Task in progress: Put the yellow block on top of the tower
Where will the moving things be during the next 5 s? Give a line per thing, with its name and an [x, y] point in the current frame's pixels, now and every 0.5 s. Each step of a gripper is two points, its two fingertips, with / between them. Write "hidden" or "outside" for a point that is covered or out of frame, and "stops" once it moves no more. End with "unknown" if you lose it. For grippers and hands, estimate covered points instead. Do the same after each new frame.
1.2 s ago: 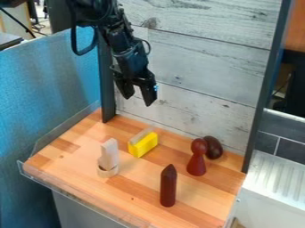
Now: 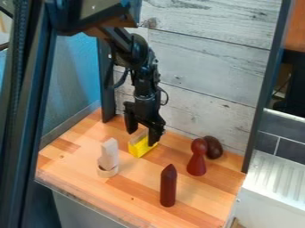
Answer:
yellow block with wooden top: [142, 142] [141, 141] [139, 136] [138, 124] [134, 116] [123, 116] [112, 117] [107, 124] [105, 133] [106, 138] [108, 137]
black robot gripper: [132, 133]/[152, 145] [129, 136]/[147, 146] [128, 133]/[143, 142] [127, 120]/[142, 128] [122, 112]/[137, 120] [111, 112]/[126, 120] [99, 112]/[115, 121] [93, 119]/[110, 128] [91, 128]/[108, 138] [93, 133]/[109, 143] [94, 131]/[112, 141]

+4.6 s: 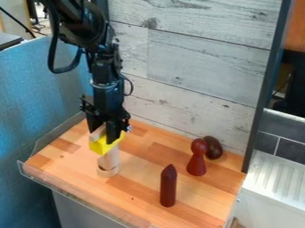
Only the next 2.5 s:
black robot gripper: [93, 133]/[110, 143] [94, 131]/[112, 141] [95, 129]/[112, 139] [97, 129]/[114, 139] [98, 130]/[114, 140] [97, 131]/[117, 141]

